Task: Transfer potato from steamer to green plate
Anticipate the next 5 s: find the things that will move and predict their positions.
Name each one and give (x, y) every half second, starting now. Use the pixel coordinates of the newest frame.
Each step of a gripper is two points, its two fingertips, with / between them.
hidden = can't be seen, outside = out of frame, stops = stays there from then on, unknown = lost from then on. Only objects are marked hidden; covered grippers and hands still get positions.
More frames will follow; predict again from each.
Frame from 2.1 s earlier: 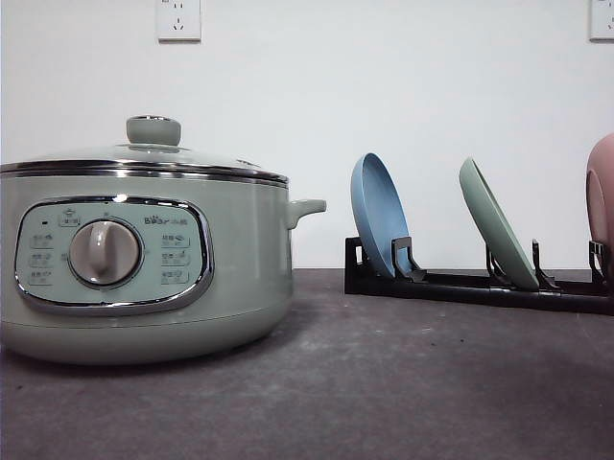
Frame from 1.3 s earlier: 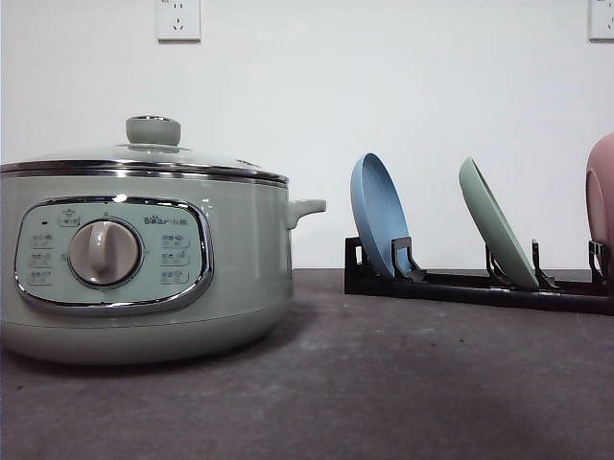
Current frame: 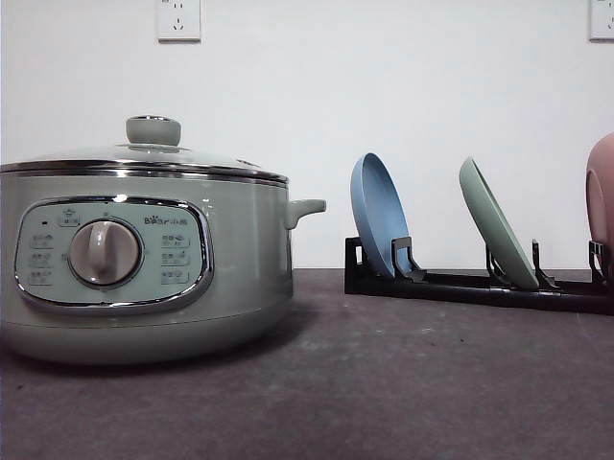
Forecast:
green plate: (499, 224) (499, 224) (499, 224) (499, 224) (499, 224) (499, 224) (499, 224) (499, 216) (496, 153) (493, 108) (490, 99)
right gripper: outside outside outside (523, 0)/(566, 3) (462, 73)/(511, 97) (444, 154)/(495, 173) (452, 169)/(482, 177) (459, 168)/(470, 166) (457, 101)/(468, 100) (451, 56)/(461, 54) (436, 54)/(445, 48)

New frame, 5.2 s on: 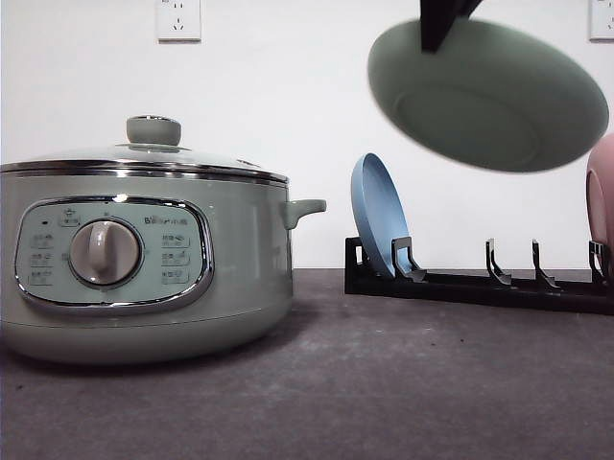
green plate: (488, 95) (485, 195) (481, 295) (480, 350) (480, 370) stops
left gripper: outside outside outside outside outside outside outside outside (100, 34)/(165, 0) (122, 103)/(188, 80) (129, 139)/(193, 125)
right gripper: (429, 53)/(437, 46) (429, 178)/(437, 167) (429, 304)/(437, 289) (419, 367)/(439, 334) (379, 310)/(420, 272) (299, 88)/(354, 96) outside outside outside outside outside

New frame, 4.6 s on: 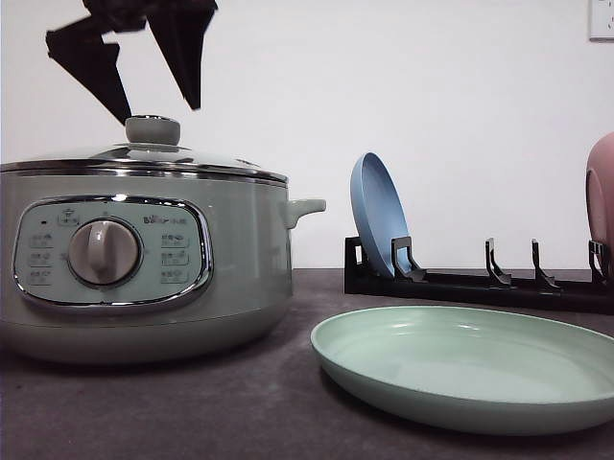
glass steamer lid: (144, 157) (144, 157) (144, 157) (144, 157) (141, 153) (67, 87) (9, 79) (6, 81) stops
left gripper: (129, 127)/(197, 109) (129, 144)/(192, 131) (129, 146)/(189, 139) (134, 145)/(179, 141) (130, 142)/(177, 138) (46, 62)/(94, 62) outside outside outside outside outside
right gripper: outside outside outside outside outside outside outside outside (150, 68)/(213, 104) (125, 176)/(189, 204) (118, 233)/(183, 251)

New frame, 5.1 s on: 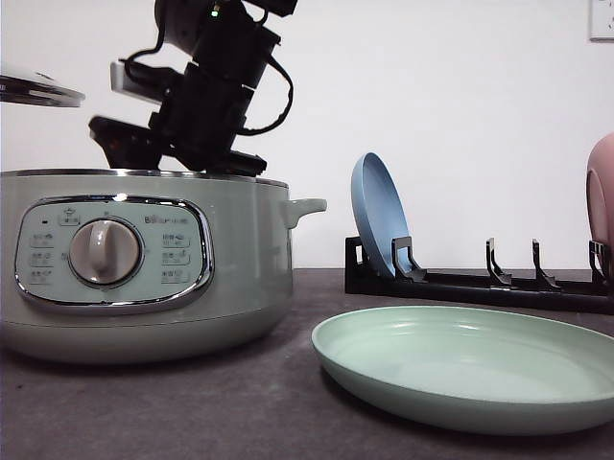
glass steamer lid: (2, 81) (3, 81) (3, 81) (5, 80) (7, 77) (13, 68) (23, 65) (35, 62) (72, 63) (111, 83) (133, 129)
orange-brown potato: hidden hidden hidden hidden (368, 19) (456, 76) (469, 222) (485, 308) (484, 334) stops
left gripper: outside outside outside outside outside (0, 40)/(24, 38) (3, 38)/(47, 35) (11, 35)/(62, 33) (48, 32)/(104, 31) (89, 50)/(145, 50) (117, 103)/(168, 101)
right gripper: (117, 240)/(182, 257) (125, 245)/(178, 258) (165, 202)/(212, 212) (253, 89)/(303, 95) (342, 10)/(398, 12) (426, 71)/(493, 67) (433, 214)/(503, 212) (445, 301)/(515, 297) (430, 285)/(515, 296) (415, 204)/(508, 229) (432, 130)/(521, 166)

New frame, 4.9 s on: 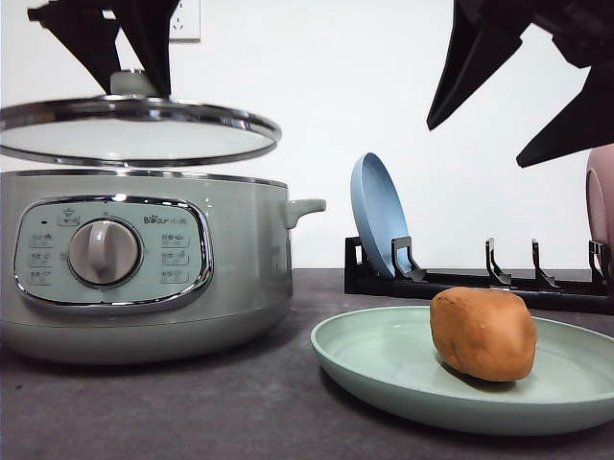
glass steamer lid: (131, 125) (139, 147) (141, 150) (144, 153) stops
left gripper: (115, 97)/(166, 96) (127, 126)/(175, 124) (129, 132)/(177, 129) (132, 138)/(179, 135) (133, 142)/(179, 139) (133, 133)/(179, 129) (125, 76)/(179, 64) (135, 1)/(192, 0) outside outside outside
right gripper: (430, 128)/(519, 165) (439, 134)/(531, 169) (440, 135)/(531, 169) (440, 135)/(531, 169) (440, 135)/(531, 169) (440, 135)/(531, 169) (437, 134)/(527, 168) (419, 130)/(506, 176) (440, 145)/(485, 172) (459, 159)/(466, 168) (459, 159)/(466, 168)

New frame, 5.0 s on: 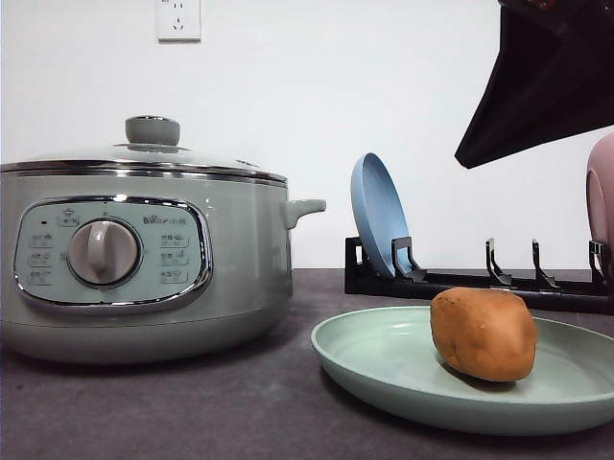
right gripper: (459, 159)/(466, 168) (459, 159)/(466, 168) (459, 159)/(466, 168) (459, 159)/(466, 168) (459, 159)/(466, 168) (459, 159)/(466, 168) (459, 159)/(466, 168) (484, 140)/(490, 149) (608, 46)/(611, 54) outside outside

